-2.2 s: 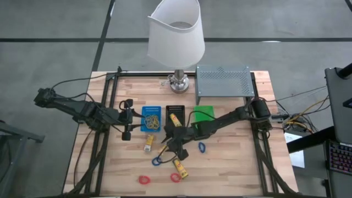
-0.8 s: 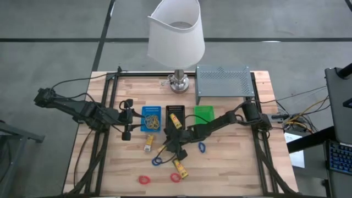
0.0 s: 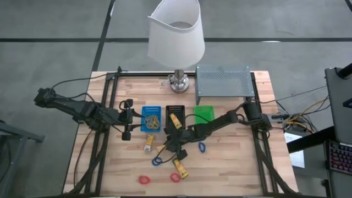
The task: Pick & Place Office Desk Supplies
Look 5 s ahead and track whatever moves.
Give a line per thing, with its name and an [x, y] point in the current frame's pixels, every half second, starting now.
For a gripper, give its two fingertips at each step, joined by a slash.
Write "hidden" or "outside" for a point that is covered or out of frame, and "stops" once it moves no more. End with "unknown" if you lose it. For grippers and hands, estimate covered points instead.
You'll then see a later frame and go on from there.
yellow glue tube with white cap: [164, 147] [168, 135] [172, 123] [175, 113] [176, 114] [177, 115] [178, 116] stops
robot's right gripper: [165, 148]/[163, 145] [166, 139]/[165, 135] [170, 120]/[172, 117] [173, 115]/[176, 114] [174, 119]/[177, 118] [173, 119]/[177, 117] [173, 118]/[178, 116] [171, 131]/[175, 128] [177, 151]/[181, 148] [180, 157]/[186, 156] [179, 164]/[186, 162]

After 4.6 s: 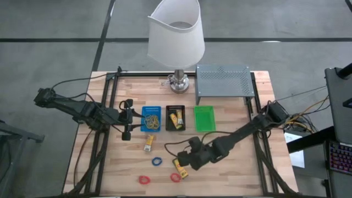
robot's right gripper: [180, 158]/[186, 156] [178, 166]/[185, 163] [176, 170]/[184, 166] [175, 168]/[183, 163] [176, 168]/[183, 163] [176, 167]/[184, 163] [176, 167]/[183, 163] [176, 167]/[181, 164] [177, 166]/[180, 164] [176, 165]/[180, 163] [175, 160]/[178, 158]

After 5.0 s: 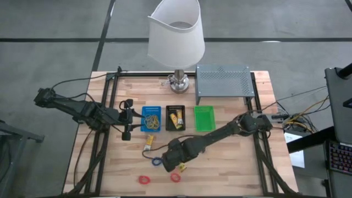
long yellow glue pack: [179, 162] [179, 146] hidden [175, 119] [175, 120] [175, 120] stops
robot's right gripper: [175, 160]/[178, 158] [177, 137]/[180, 136] [173, 116]/[177, 115] [172, 113]/[175, 112] [172, 118]/[176, 118] [174, 119]/[177, 118] [171, 118]/[176, 117] [168, 118]/[173, 116] [166, 127]/[170, 123] [169, 124]/[173, 122] [177, 135]/[179, 130]

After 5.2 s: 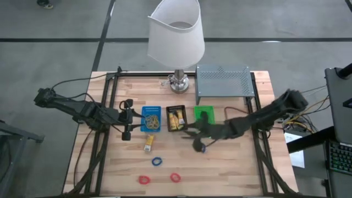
robot's left gripper: [145, 118]/[145, 124] [145, 118]/[145, 124] [145, 118]/[145, 124] [145, 118]/[145, 124] [149, 116]/[148, 123] [149, 114]/[150, 120] [146, 120]/[150, 123] [147, 135]/[152, 136] [145, 145]/[151, 146] [145, 143]/[151, 144] [144, 142]/[150, 143]
robot's right gripper: [184, 132]/[185, 128] [202, 119]/[203, 115] stops

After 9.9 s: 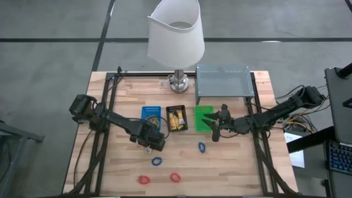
yellow glue tube with white cap: [151, 145] [151, 145] [155, 129] [165, 116] [170, 115] [172, 116] [174, 116] stops
robot's left gripper: [148, 144]/[153, 146] [148, 145]/[153, 146] [152, 125]/[157, 126] [165, 116]/[168, 117] [173, 117]/[176, 119] [177, 119]/[181, 120] [179, 119]/[182, 120] [176, 119]/[179, 120] [175, 118]/[179, 119] stops

